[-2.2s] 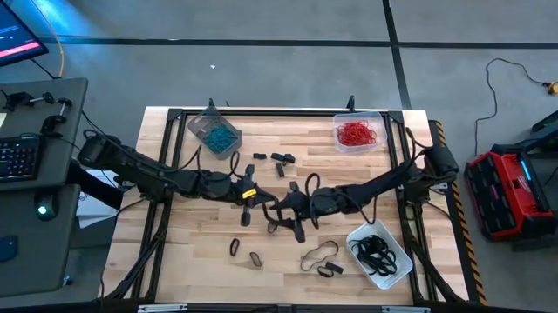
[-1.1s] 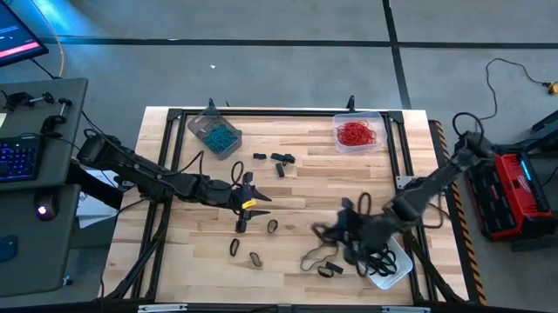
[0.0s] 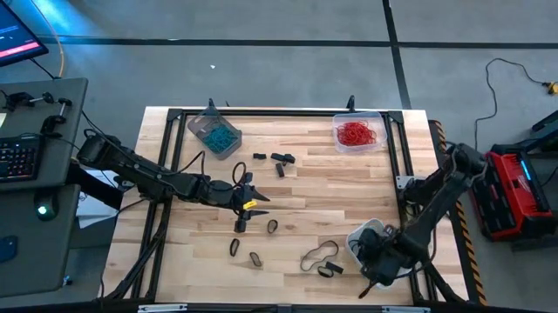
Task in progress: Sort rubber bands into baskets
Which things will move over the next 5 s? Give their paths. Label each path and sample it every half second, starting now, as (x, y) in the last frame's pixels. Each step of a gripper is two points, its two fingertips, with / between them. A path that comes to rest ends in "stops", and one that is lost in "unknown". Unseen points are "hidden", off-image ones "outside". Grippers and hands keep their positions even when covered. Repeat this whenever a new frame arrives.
small black rubber band: (235, 247) (235, 247) (235, 247) (235, 247) (234, 247) (232, 243) (231, 237) hidden hidden (231, 238) (247, 229)
robot's left gripper: (270, 201)/(269, 212) (262, 209)/(260, 219) (241, 226)/(239, 236) (232, 226)/(232, 236) (235, 234)/(234, 244) (238, 233)/(238, 234) (261, 214)/(261, 214) (239, 240)/(238, 245) (225, 233)/(227, 244) (224, 235)/(226, 246) (235, 233)/(235, 234)
robot's right gripper: (370, 257)/(371, 256) (356, 263)/(360, 254) (341, 253)/(343, 242) (335, 245)/(337, 233) (334, 243)/(336, 232) (332, 241)/(334, 230) (313, 228)/(316, 217) (308, 224)/(311, 213) (308, 224)/(311, 214) (309, 225)/(311, 214) (301, 228)/(304, 217)

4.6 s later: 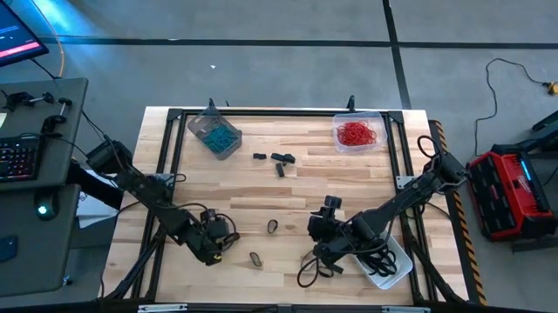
small black rubber band: (231, 238) (251, 227) (268, 222) (279, 226) (290, 230) hidden hidden hidden hidden hidden hidden
robot's left gripper: (225, 235)/(227, 245) (241, 231)/(241, 231) (270, 216)/(270, 216) (275, 219)/(275, 219) (275, 215)/(275, 217) (274, 210)/(274, 217) (270, 208)/(271, 214) (268, 210)/(268, 217) (269, 212)/(269, 222) (273, 215)/(273, 224) (279, 212)/(279, 212)
robot's right gripper: (309, 225)/(311, 214) (297, 228)/(299, 217) (283, 226)/(285, 214) (280, 224)/(281, 214) (286, 225)/(286, 225) (332, 242)/(332, 241) (378, 248)/(378, 248) (381, 249)/(385, 244) (369, 250)/(377, 240) (365, 247)/(372, 236) (345, 246)/(350, 233)

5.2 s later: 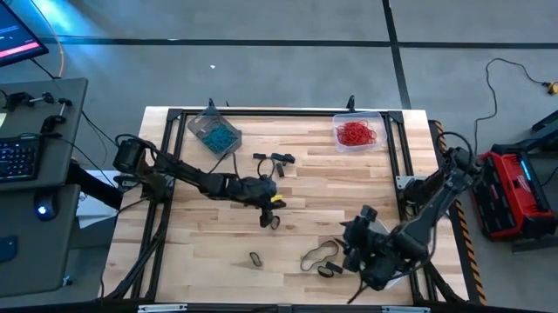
robot's left gripper: (285, 206)/(285, 206) (283, 216)/(283, 216) (261, 218)/(261, 218) (253, 218)/(253, 218) stops
robot's right gripper: (335, 238)/(340, 225) (306, 230)/(308, 218) (282, 228)/(282, 215) (274, 223)/(275, 211) (274, 215)/(276, 206) (284, 224)/(284, 224) (339, 245)/(339, 245) (375, 251)/(375, 251) (375, 252)/(377, 250) (346, 250)/(351, 240) (318, 248)/(318, 237)

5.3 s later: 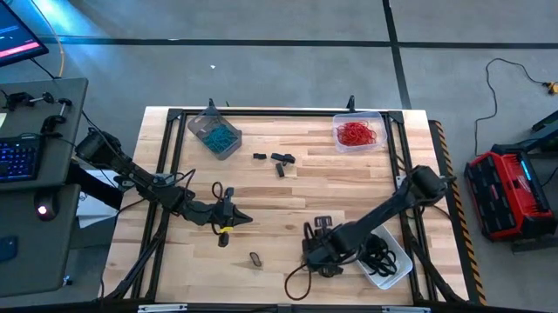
large black rubber band: (319, 256) (319, 256) (319, 261) (340, 259) (361, 257) (364, 255) stops
robot's right gripper: (318, 251)/(317, 241) (317, 248)/(317, 247) (325, 249)/(325, 249) (353, 265)/(353, 265) (378, 252)/(378, 252) (394, 241)/(394, 241) (376, 246)/(376, 246) (370, 247)/(370, 247) (370, 247)/(370, 247) (373, 248)/(374, 243) (374, 250)/(374, 250)

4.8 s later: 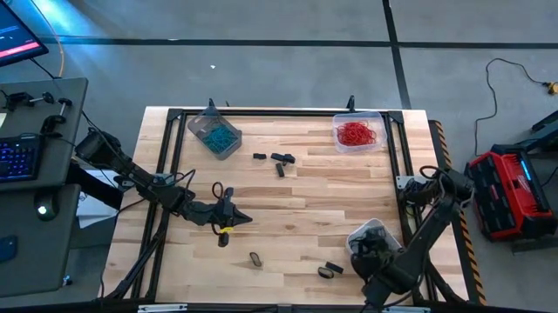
robot's left gripper: (252, 221)/(252, 221) (252, 221)/(252, 221) (252, 221)/(252, 221) (251, 221)/(251, 221) (251, 219)/(251, 219) (252, 216)/(252, 216) (252, 217)/(252, 217) (252, 217)/(252, 217) (255, 210)/(255, 210) (260, 201)/(260, 201) (260, 202)/(260, 202)
robot's right gripper: (376, 253)/(376, 252) (371, 253)/(371, 253) (370, 257)/(370, 257) (371, 256)/(371, 256) (367, 248)/(367, 248) (322, 225)/(322, 225) (279, 200)/(279, 200) (280, 171)/(280, 171) (291, 157)/(293, 154) (288, 160)/(290, 154) (290, 160)/(290, 159)

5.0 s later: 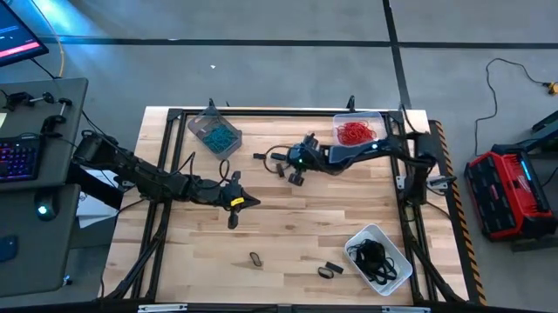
short wide black rubber band: hidden (303, 190) hidden hidden hidden hidden hidden (371, 255) stops
short black rubber band: hidden (289, 159) (289, 159) (289, 159) (289, 159) (289, 159) (289, 159) (289, 159) hidden hidden (300, 182)
robot's right gripper: (290, 160)/(290, 159) (313, 200)/(313, 200) (365, 251)/(365, 251) (384, 265)/(384, 264) (389, 275)/(391, 271) (332, 228)/(332, 228) (300, 179)/(300, 179) (286, 168)/(292, 163) (286, 162)/(292, 157) (289, 165)/(290, 164) (322, 206)/(322, 206)

